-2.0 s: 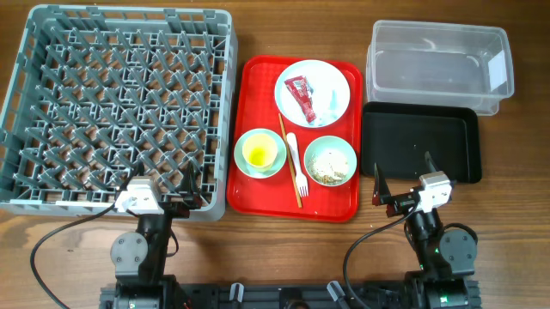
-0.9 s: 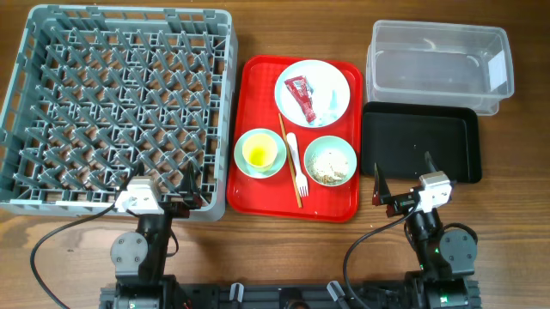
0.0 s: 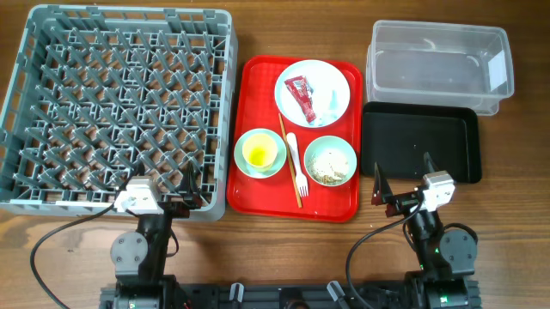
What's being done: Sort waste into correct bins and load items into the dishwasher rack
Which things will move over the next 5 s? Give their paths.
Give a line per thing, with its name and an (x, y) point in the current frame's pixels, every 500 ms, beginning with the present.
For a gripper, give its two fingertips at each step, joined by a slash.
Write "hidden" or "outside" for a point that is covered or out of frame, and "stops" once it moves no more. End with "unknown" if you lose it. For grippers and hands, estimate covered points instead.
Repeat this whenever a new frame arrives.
crumpled white napkin: (327, 103) (327, 103) (326, 104) (325, 106) hidden (409, 80) stops
red wrapper: (301, 97) (301, 97) (301, 97) (301, 96) (303, 94) (316, 86) (380, 51) (410, 41) (393, 66) stops
green bowl: (330, 160) (330, 160) (330, 160) (330, 160) (330, 160) (330, 160) (330, 160) (330, 160) (335, 159) (358, 149) (381, 140)
rice and food scraps: (329, 167) (329, 167) (329, 167) (329, 167) (329, 167) (329, 167) (329, 167) (329, 167) (334, 165) (361, 160) (388, 155)
robot's left gripper: (144, 164)/(189, 164) (138, 153)/(184, 147) (142, 154)/(187, 148) (142, 155)/(187, 149) stops
robot's right gripper: (377, 163)/(423, 154) (367, 134)/(410, 127) (318, 66)/(356, 64) (321, 103)/(324, 104) (415, 31)/(444, 48) (298, 95)/(329, 90) (317, 97)/(317, 97) (382, 67)/(418, 84) (298, 151)/(321, 150) (309, 157)/(310, 157) (364, 119)/(365, 119)

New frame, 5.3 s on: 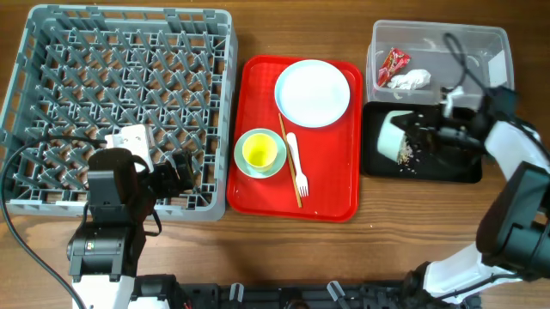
green bowl: (394, 135) (404, 122) (378, 107) (334, 90) (307, 104) stops
yellow cup: (260, 151) (260, 151) (260, 151) (260, 151) (260, 151) (262, 149) (267, 128) (266, 106) (255, 116) (246, 124) (230, 127)
robot's left gripper: (143, 159)/(188, 153) (143, 159)/(188, 153) (143, 159)/(188, 153) (143, 159)/(188, 153) (143, 159)/(188, 153) (143, 159)/(188, 153) (167, 143)/(208, 144) (230, 112)/(246, 142) (247, 117)/(257, 152) (240, 115)/(250, 146) (242, 119)/(249, 142)
robot's right gripper: (391, 121)/(391, 121) (421, 101)/(421, 102) (368, 119)/(368, 120) (304, 88)/(304, 88) (290, 121)/(300, 117) (265, 151)/(276, 148) (308, 96)/(308, 96) (272, 112)/(272, 112) (250, 132)/(250, 132) (255, 126)/(255, 126) (253, 125)/(256, 126)

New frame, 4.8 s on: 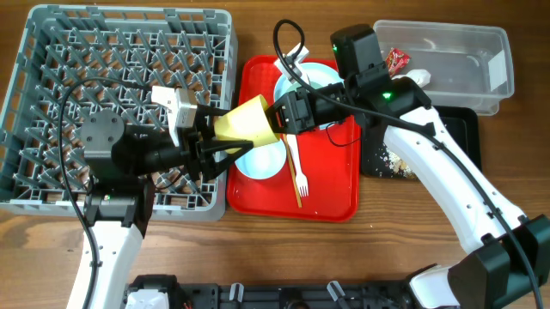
yellow cup: (246, 124) (207, 131) (168, 137) (139, 146) (149, 158) stops
light blue bowl: (260, 154) (260, 154) (260, 154) (260, 154) (260, 154) (260, 154) (256, 144) (227, 98) (164, 74) (147, 91) (143, 105)
robot's left gripper: (241, 118)/(249, 143) (217, 115)/(225, 130) (152, 133)/(169, 126) (129, 163)/(148, 151) (117, 136)/(155, 114) (256, 131)/(294, 140) (279, 161)/(279, 161) (228, 90)/(228, 90) (177, 72)/(177, 72) (126, 97)/(134, 83) (160, 65)/(192, 63)
robot's right gripper: (254, 126)/(255, 126) (252, 119)/(261, 121) (346, 121)/(363, 125) (360, 118)/(394, 121) (356, 118)/(399, 122) (401, 104)/(442, 126) (401, 105)/(441, 127) (401, 105)/(441, 127) (401, 107)/(441, 129) (401, 108)/(441, 130) (405, 117)/(447, 139)

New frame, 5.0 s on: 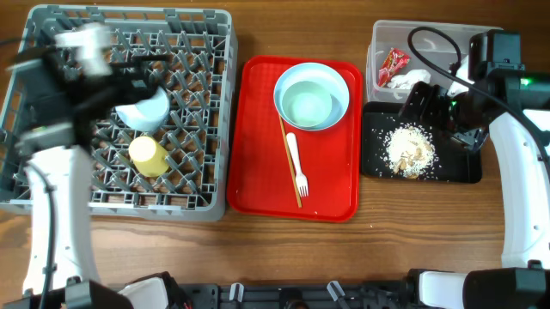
green bowl: (307, 104) (307, 104) (307, 104) hidden (204, 34) (189, 48) (176, 62) (173, 64) stops
wooden chopstick: (290, 160) (290, 160) (288, 161) (275, 167) (275, 167) (275, 167) (275, 167) (275, 167) (275, 167) (272, 165) (255, 153)
robot's left gripper: (143, 66)/(173, 62) (302, 52)/(342, 68) (312, 115)/(323, 121) (319, 91)/(319, 91) (209, 28)/(209, 28) (190, 40)/(190, 40) (128, 49)/(135, 32) (218, 102)/(259, 94) (255, 168)/(292, 156) (270, 168)/(274, 166) (261, 143)/(261, 143)
robot's right gripper: (402, 114)/(444, 136) (438, 129)/(481, 157) stops

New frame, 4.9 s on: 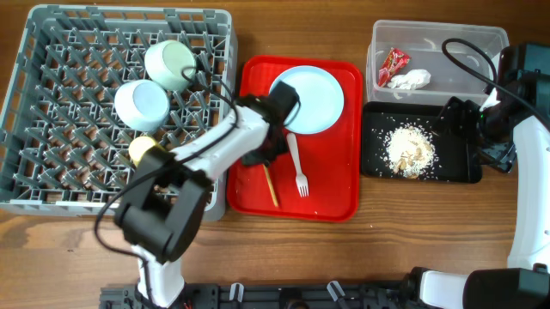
wooden chopstick: (263, 160) (202, 103) (218, 97) (218, 97) (218, 97) (218, 97) (218, 97) hidden (218, 97) stops
white plastic fork: (297, 165) (297, 165) (297, 165) (297, 165) (297, 165) (296, 166) (295, 167) (292, 149) (327, 201) (352, 244) (352, 244)
robot's left gripper: (263, 157)/(264, 157) (204, 93)/(204, 93) (222, 93)/(245, 95) (291, 173)/(319, 174) (297, 182)/(313, 182) (293, 178)/(303, 178) (294, 182)/(299, 182) (273, 152)/(278, 152) (206, 99)/(206, 99) (248, 115)/(276, 125) (345, 193)/(350, 234)
robot's right gripper: (437, 131)/(481, 158) (437, 131)/(481, 158) (437, 131)/(481, 157) (437, 131)/(481, 157) (437, 131)/(481, 157) (437, 131)/(481, 157) (437, 131)/(481, 157) (437, 131)/(481, 157) (437, 130)/(481, 156) (437, 131)/(481, 157) (469, 134)/(507, 170)

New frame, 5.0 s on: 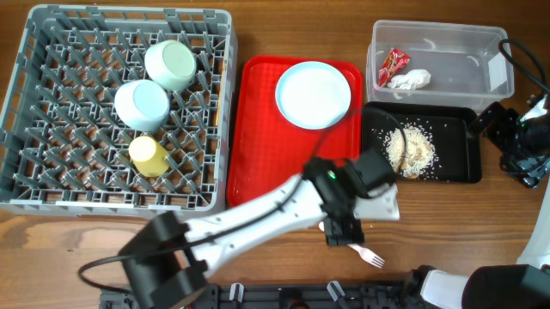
white plastic fork: (352, 244) (352, 244) (352, 243) (352, 243) (354, 237) (353, 237) hidden (216, 88) (215, 94) (214, 100) (214, 100)
light blue plate: (313, 95) (313, 95) (313, 95) (313, 95) (313, 95) (313, 95) (313, 95) (313, 95) (313, 95) (310, 97) (296, 104)
robot's left gripper: (345, 193)/(350, 234) (362, 220)/(354, 258) (363, 227)/(354, 261) (362, 235)/(357, 251) (360, 241)/(359, 243) (359, 237)/(358, 237) (316, 133)/(316, 133) (213, 75)/(213, 75) (203, 86)/(233, 90) (307, 65)/(341, 91) (317, 131)/(322, 137)

